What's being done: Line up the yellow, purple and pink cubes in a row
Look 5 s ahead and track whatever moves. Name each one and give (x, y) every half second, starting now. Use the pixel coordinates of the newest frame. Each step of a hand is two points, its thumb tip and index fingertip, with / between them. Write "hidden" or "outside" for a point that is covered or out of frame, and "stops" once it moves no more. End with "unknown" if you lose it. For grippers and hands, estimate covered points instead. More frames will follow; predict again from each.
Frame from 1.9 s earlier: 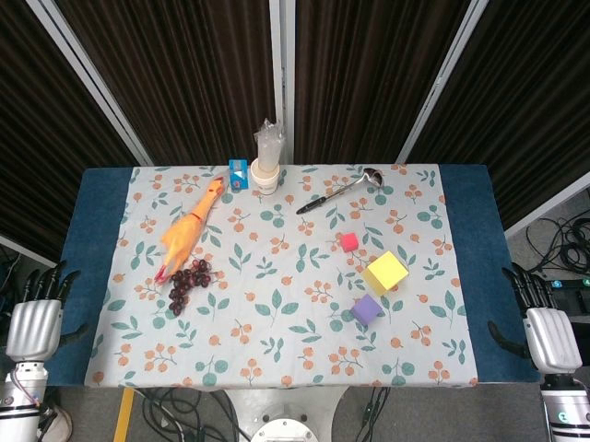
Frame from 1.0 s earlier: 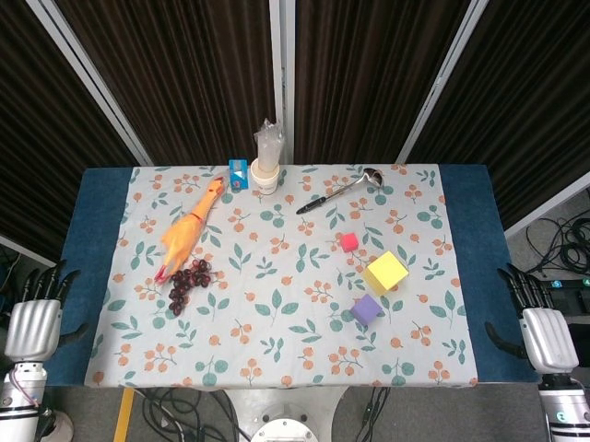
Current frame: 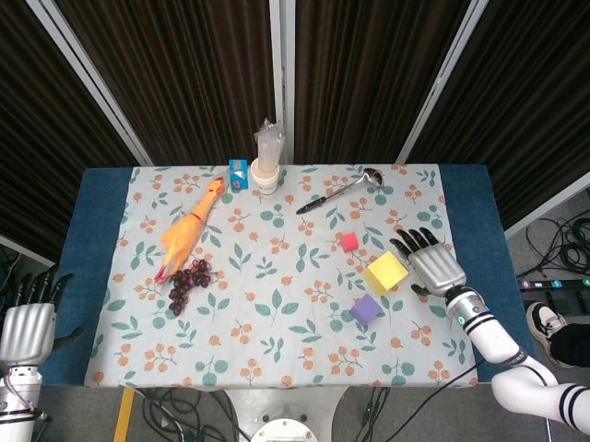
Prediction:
yellow cube: (385, 273) (383, 274) (381, 274) (348, 264) (314, 260) (311, 259) (310, 259) (311, 259) (311, 259) (308, 261) (306, 266)
right robot hand: (412, 286)/(391, 240) (398, 286)/(378, 248) (395, 283)/(379, 251) (362, 274)/(346, 242) (328, 270)/(312, 238) (328, 270)/(311, 233) (329, 272)/(311, 233) (331, 272)/(312, 234) (337, 279)/(319, 241) (341, 294)/(324, 255) (340, 307)/(322, 267)

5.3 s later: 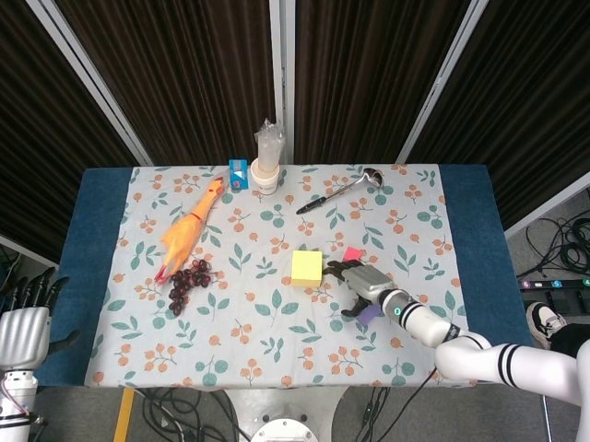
purple cube: (366, 309) (366, 309) (366, 309) (365, 310) (364, 293) (346, 273) (338, 267) (334, 268) stops
right robot hand: (342, 312)/(323, 272) (375, 315)/(353, 277) (387, 320)/(363, 287) (379, 321)/(357, 292) (374, 302)/(362, 277) (354, 284)/(347, 258) (344, 278)/(339, 253) (338, 280)/(335, 254) (335, 283)/(331, 254) (353, 275)/(347, 245) (364, 268)/(355, 237)

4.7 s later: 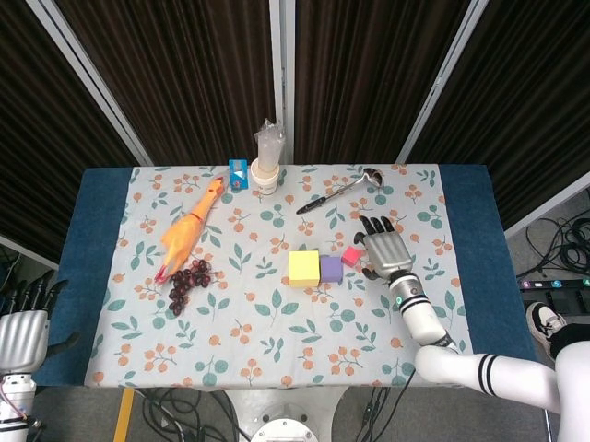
pink cube: (350, 257) (350, 257) (350, 257) (348, 257) (351, 264) (358, 269) (353, 268) (349, 268) stops
right robot hand: (363, 270)/(356, 241) (364, 266)/(354, 234) (362, 264)/(345, 232) (355, 265)/(336, 239) (357, 271)/(346, 251) (364, 277)/(358, 258) (359, 276)/(354, 256) (354, 276)/(349, 255) (350, 283)/(345, 255) (368, 284)/(363, 255) (363, 291)/(359, 263)

